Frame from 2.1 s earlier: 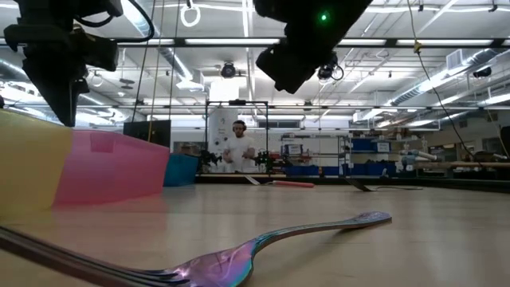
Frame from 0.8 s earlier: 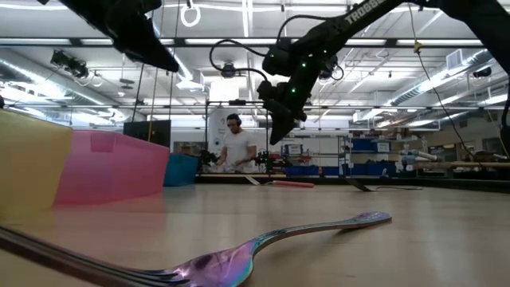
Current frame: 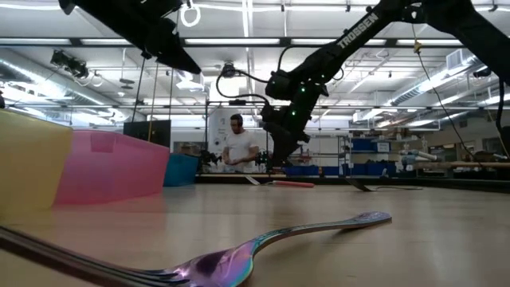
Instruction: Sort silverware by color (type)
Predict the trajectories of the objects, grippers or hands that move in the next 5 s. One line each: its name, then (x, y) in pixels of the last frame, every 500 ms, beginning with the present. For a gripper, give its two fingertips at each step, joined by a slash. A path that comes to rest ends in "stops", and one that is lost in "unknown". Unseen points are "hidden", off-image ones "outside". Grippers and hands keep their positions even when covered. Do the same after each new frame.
pink-handled fork: (284, 183) (284, 183) (284, 183) (283, 183) (283, 183) (282, 183) (278, 183) (278, 183) (279, 183) (278, 183) (273, 183)
robot's left gripper: (198, 70)/(200, 70) (201, 66)/(203, 67) (204, 59)/(207, 60) (201, 65)/(204, 66) (200, 66)/(204, 67) stops
robot's right gripper: (272, 163)/(275, 163) (271, 165)/(273, 165) (278, 172)/(281, 171) (280, 181)/(282, 180) (277, 175)/(280, 174) (280, 183)/(282, 183) (278, 184)/(281, 183) (278, 185)/(281, 184) (284, 194)/(288, 193) (283, 185)/(285, 184) (282, 152)/(282, 152)

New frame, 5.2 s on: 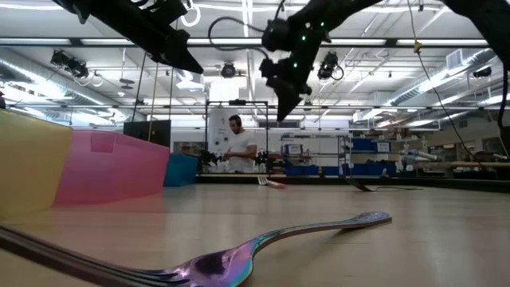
pink-handled fork: (272, 183) (272, 183) (272, 183) (272, 183) (273, 183) (282, 183) (290, 147) (293, 88) (294, 79) (295, 70) (289, 75)
robot's left gripper: (199, 69)/(202, 70) (199, 69)/(202, 70) (198, 70)/(202, 71) (197, 72)/(201, 73) (197, 72)/(201, 74) (197, 73)/(200, 74) (197, 73)/(200, 74) (198, 71)/(201, 72) (215, 67)/(219, 65) (241, 80)/(244, 77) (246, 84)/(250, 81)
robot's right gripper: (279, 122)/(279, 122) (280, 122)/(282, 122) (268, 160)/(274, 161) (260, 173)/(268, 176) (263, 179)/(272, 182) (273, 185)/(279, 186) (284, 178)/(285, 179) (284, 90)/(285, 90) (281, 24)/(282, 24) (287, 50)/(288, 50) (285, 79)/(286, 78)

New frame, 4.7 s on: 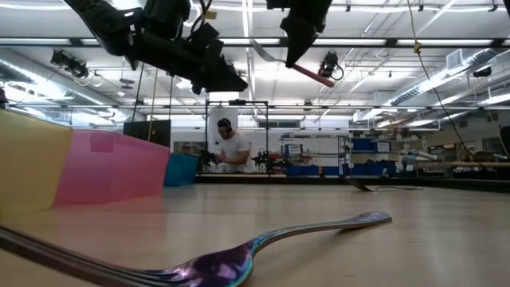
pink-handled fork: (295, 67) (285, 80) (280, 79) (276, 77) (238, 94) (199, 111) (169, 124) hidden hidden hidden hidden
robot's left gripper: (244, 87)/(247, 84) (250, 74)/(254, 69) (249, 67)/(254, 60) (249, 62)/(253, 57) (250, 61)/(250, 61) (216, 84)/(216, 84) (157, 95)/(157, 95) (127, 116)/(127, 116) (140, 130)/(142, 133) (146, 126)/(151, 132) (173, 128)/(179, 129)
robot's right gripper: (289, 65)/(290, 64) (282, 80)/(283, 79) (275, 79)/(277, 78) (269, 77)/(271, 76) (269, 78)/(271, 76) (291, 87)/(293, 85) (297, 90)/(300, 88) (298, 91)/(300, 89) (298, 92)/(300, 89) (306, 94)/(307, 92) (337, 100)/(339, 97)

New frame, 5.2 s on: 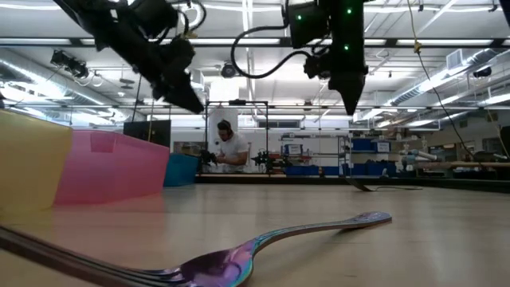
dark metal fork: (382, 187) (382, 187) (382, 187) (382, 187) (382, 187) (370, 172) (340, 134) (306, 94) (268, 54) (267, 68) (264, 71)
robot's left gripper: (199, 111)/(203, 110) (220, 84)/(222, 81) (223, 78)/(224, 74) (223, 78)/(224, 74) (223, 78)/(224, 74) (223, 78)/(224, 74) (222, 79)/(224, 76) (228, 72)/(231, 67) (250, 68)/(255, 62) (251, 61)/(256, 55) (251, 62)/(256, 55)
robot's right gripper: (350, 114)/(351, 112) (396, 149)/(395, 147) (396, 178)/(393, 177) (383, 180)/(380, 180) (387, 193)/(384, 192) (381, 196)/(380, 195) (358, 181)/(358, 181) (302, 86)/(302, 86) (266, 55)/(266, 55) (264, 66)/(265, 66) (264, 70)/(265, 70)

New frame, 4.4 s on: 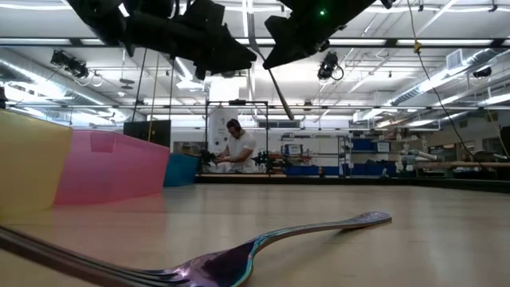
dark metal fork: (268, 67) (265, 70) (261, 72) (258, 73) (241, 69) (215, 61) hidden hidden hidden hidden hidden
robot's left gripper: (251, 64)/(256, 57) (251, 62)/(256, 55) (251, 60)/(256, 53) (254, 54)/(255, 52) (250, 55)/(250, 55) (194, 15)/(193, 15) (73, 11)/(72, 10) outside outside (31, 64)/(14, 44) (88, 80)/(81, 66)
robot's right gripper: (266, 66)/(266, 65) (264, 72)/(264, 71) (258, 71)/(259, 71) (256, 70)/(256, 70) (255, 74)/(257, 74) (267, 92)/(268, 92) (274, 101)/(275, 101) (277, 105)/(279, 105) (281, 111)/(282, 111) (277, 96)/(276, 98) (288, 56)/(279, 65)

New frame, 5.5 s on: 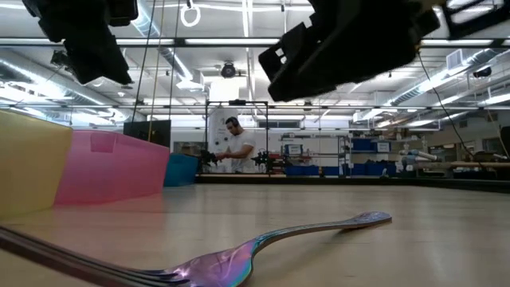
iridescent fork: (206, 257) (206, 257) (194, 249) (205, 219) (222, 176) (234, 121) (246, 66) (253, 33) (253, 35) (252, 41) (253, 46)
robot's left gripper: (127, 81)/(125, 71) (136, 68)/(134, 57) (138, 66)/(136, 53) (138, 66)/(136, 53) (156, 71)/(156, 62) (178, 79)/(180, 75) (214, 49)/(218, 44) (229, 38)/(233, 32) (235, 30)/(238, 23) (238, 25)/(239, 24) (237, 31)/(237, 30)
robot's right gripper: (302, 78)/(277, 89) (335, 177)/(288, 171) (309, 238)/(277, 226) (266, 227)/(264, 226) (236, 154)/(236, 154) (262, 63)/(262, 63) (259, 47)/(260, 47) (254, 34)/(255, 34) (253, 36)/(254, 36) (253, 41)/(253, 41) (253, 48)/(255, 48)

